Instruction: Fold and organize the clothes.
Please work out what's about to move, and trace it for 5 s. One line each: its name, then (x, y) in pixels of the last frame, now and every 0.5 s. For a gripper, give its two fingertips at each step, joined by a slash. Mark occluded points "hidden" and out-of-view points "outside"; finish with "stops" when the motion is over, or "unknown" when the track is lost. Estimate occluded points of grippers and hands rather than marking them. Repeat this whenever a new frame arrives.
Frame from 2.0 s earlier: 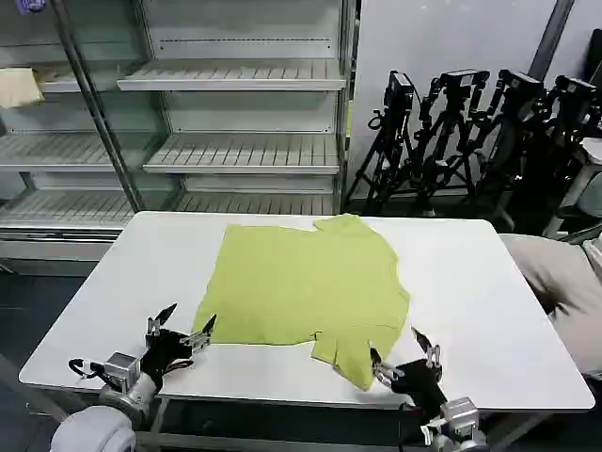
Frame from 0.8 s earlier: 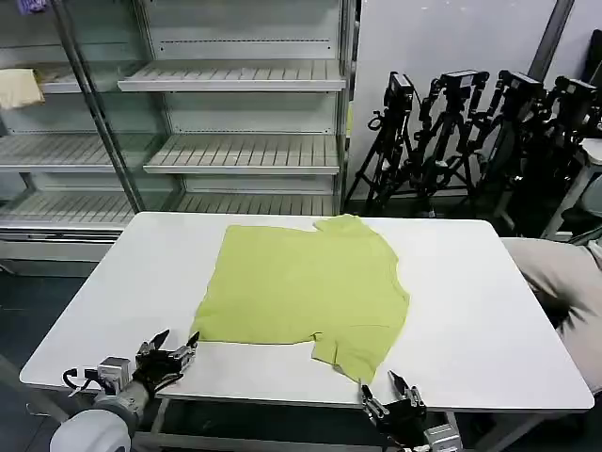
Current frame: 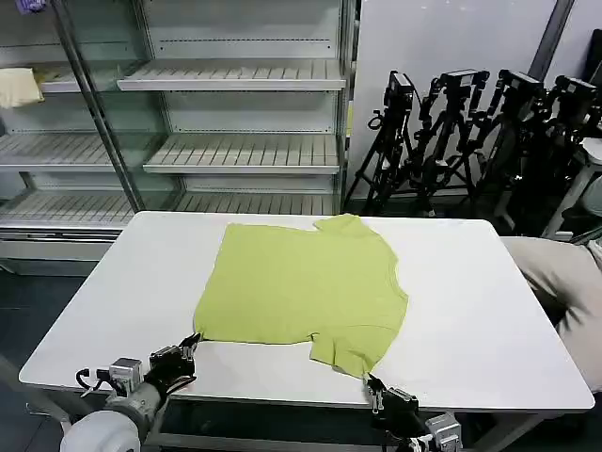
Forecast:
lime green T-shirt: (309, 288) (309, 283) (309, 272) (308, 266) (308, 265) (307, 265) (306, 267) (305, 268) (302, 272) (296, 279) (291, 286)
robot's left gripper: (198, 330)/(198, 330) (205, 293)/(205, 293) (216, 268)/(216, 268) (219, 261)/(220, 261) (200, 262)/(229, 262) (199, 271)/(229, 275) (214, 288)/(214, 288) (215, 294)/(215, 294) (213, 314)/(213, 314) (210, 334)/(210, 334) (202, 337)/(202, 337)
robot's right gripper: (369, 356)/(369, 356) (379, 301)/(379, 301) (378, 271)/(378, 271) (375, 257)/(375, 257) (361, 259)/(389, 251) (384, 282)/(414, 275) (402, 304)/(402, 304) (394, 310)/(394, 310) (410, 328)/(410, 328) (400, 342)/(430, 332) (399, 322)/(432, 310)

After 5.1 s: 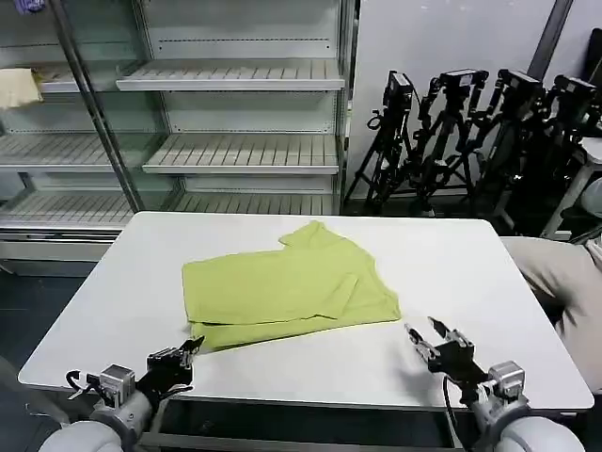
lime green T-shirt: (290, 287) (282, 291) (275, 294) (267, 298) (266, 298) (266, 298) (265, 299) (264, 299) (263, 295) (261, 293) (261, 300)
robot's left gripper: (201, 338)/(201, 338) (180, 339)/(180, 339) (142, 319)/(176, 328) (141, 278)/(176, 287) (150, 256)/(181, 260) (157, 254)/(186, 258) (160, 257)/(188, 260) (177, 263)/(177, 263) (181, 258)/(181, 258) (180, 254)/(180, 255) (178, 265)/(178, 265)
robot's right gripper: (396, 318)/(429, 307) (391, 311)/(424, 299) (388, 298)/(421, 286) (354, 254)/(386, 243) (318, 219)/(346, 212) (302, 225)/(328, 220) (303, 231)/(328, 226) (313, 232)/(313, 232) (311, 228)/(311, 228) (313, 224)/(313, 224) (324, 241)/(324, 241)

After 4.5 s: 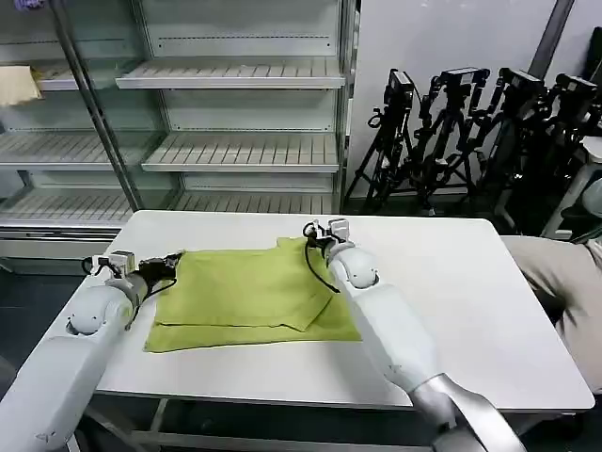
lime green T-shirt: (261, 293) (261, 300) (261, 306) (261, 310) (262, 311) (263, 313) (267, 312) (268, 312) (265, 311) (236, 307) (214, 305)
robot's left gripper: (180, 254)/(180, 255) (178, 265)/(178, 265) (179, 277)/(180, 278) (180, 287)/(180, 287) (181, 295)/(182, 295) (155, 289)/(187, 295) (156, 298)/(188, 297) (175, 309)/(176, 309) (180, 309)/(180, 309) (143, 289)/(143, 289) (133, 265)/(134, 265)
robot's right gripper: (313, 224)/(313, 224) (324, 241)/(324, 241) (332, 254)/(332, 254) (337, 266)/(337, 266) (340, 272)/(340, 272) (333, 280)/(362, 271) (348, 282)/(379, 273) (353, 286)/(384, 276) (357, 286)/(389, 276) (365, 285)/(397, 275) (371, 283)/(402, 273)

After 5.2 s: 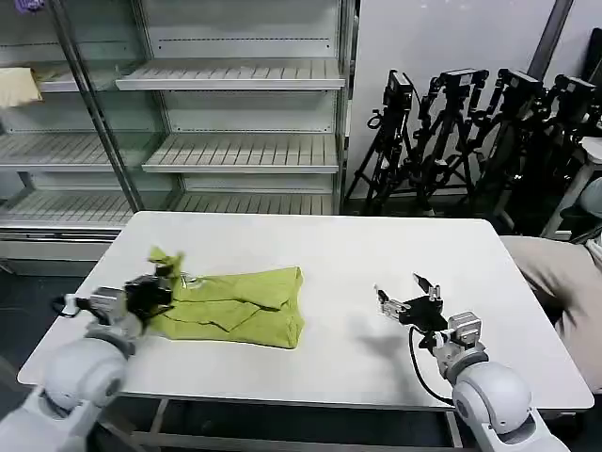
lime green T-shirt: (226, 305) (244, 302) (247, 303) (250, 305) (250, 307) (250, 307) (250, 307) (249, 306) (237, 305) (199, 305) (215, 312)
robot's left gripper: (172, 266)/(173, 266) (240, 272)/(241, 272) (268, 273)/(268, 273) (261, 268)/(293, 276) (241, 246)/(274, 253) (202, 283)/(233, 284) (195, 296)/(226, 295) (214, 301)/(215, 301) (210, 304)/(211, 304) (137, 283)/(137, 283) (119, 253)/(120, 253)
robot's right gripper: (378, 282)/(410, 271) (397, 277)/(430, 267) (405, 274)/(439, 265) (403, 275)/(437, 266) (396, 276)/(430, 267) (393, 269)/(427, 259) (402, 257)/(438, 246) (409, 255)/(446, 244) stops

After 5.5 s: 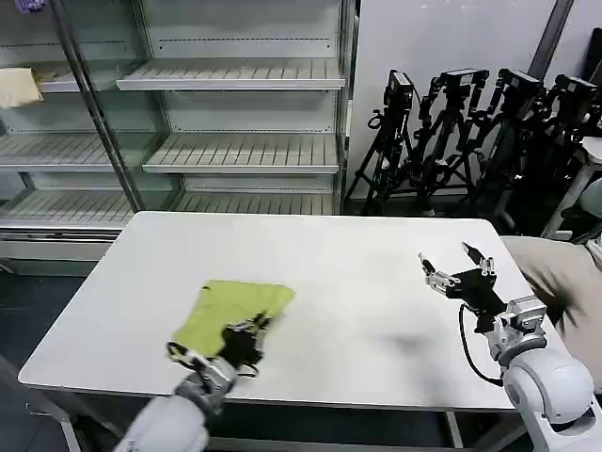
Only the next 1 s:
lime green T-shirt: (231, 318) (266, 317) (301, 315)
robot's left gripper: (262, 312)/(263, 313) (306, 284)/(337, 303) (308, 257)/(343, 268)
robot's right gripper: (421, 250)/(457, 240) (440, 231)/(479, 221) (439, 227)/(477, 217)

